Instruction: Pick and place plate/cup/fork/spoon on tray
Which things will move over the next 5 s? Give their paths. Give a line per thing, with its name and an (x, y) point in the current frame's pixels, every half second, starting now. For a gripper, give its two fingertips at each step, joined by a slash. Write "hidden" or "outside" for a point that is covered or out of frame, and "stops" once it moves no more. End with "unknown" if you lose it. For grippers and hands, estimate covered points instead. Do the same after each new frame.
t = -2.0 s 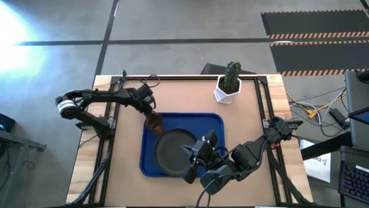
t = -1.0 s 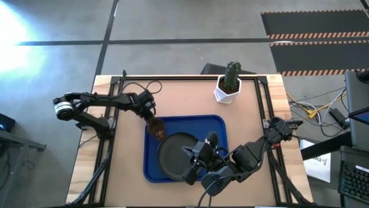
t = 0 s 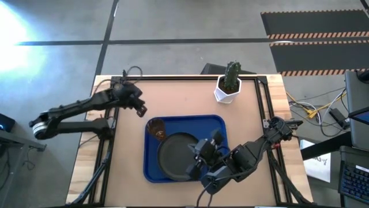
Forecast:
robot's left gripper: (145, 102)/(145, 102) (131, 91)/(131, 91) (115, 91)/(115, 91) (122, 92)/(122, 92) (127, 97)/(127, 97) (113, 103)/(113, 103) (113, 108)/(113, 108) (110, 110)/(110, 110) (110, 111)/(110, 111) (116, 114)/(116, 114) (118, 118)/(118, 118)
robot's right gripper: (190, 144)/(190, 144) (202, 139)/(202, 139) (218, 157)/(218, 157) (196, 153)/(196, 153) (190, 147)/(190, 147) (196, 133)/(196, 133) (207, 129)/(207, 129) (224, 129)/(224, 129) (224, 137)/(224, 137) (230, 134)/(230, 134) (234, 135)/(234, 135)

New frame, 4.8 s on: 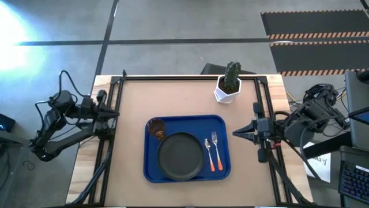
robot's left gripper: (119, 114)/(119, 114) (119, 120)/(119, 120) (129, 112)/(129, 112) (142, 117)/(142, 117) (146, 126)/(146, 126) (144, 129)/(144, 129) (141, 129)/(141, 129) (141, 128)/(141, 128) (141, 128)/(141, 128) (142, 126)/(142, 126) (142, 125)/(142, 125)
robot's right gripper: (234, 134)/(234, 134) (238, 138)/(238, 138) (241, 132)/(241, 132) (239, 131)/(239, 131) (239, 134)/(239, 134) (243, 130)/(243, 130) (247, 128)/(247, 128) (247, 139)/(247, 139) (242, 144)/(242, 144) (243, 121)/(243, 121) (243, 118)/(243, 117)

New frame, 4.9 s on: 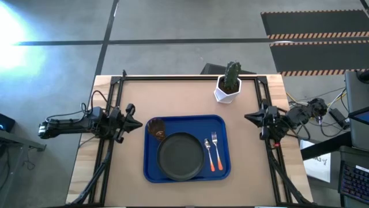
robot's right gripper: (243, 118)/(243, 118) (241, 121)/(241, 121) (236, 128)/(236, 128) (234, 127)/(234, 127) stops

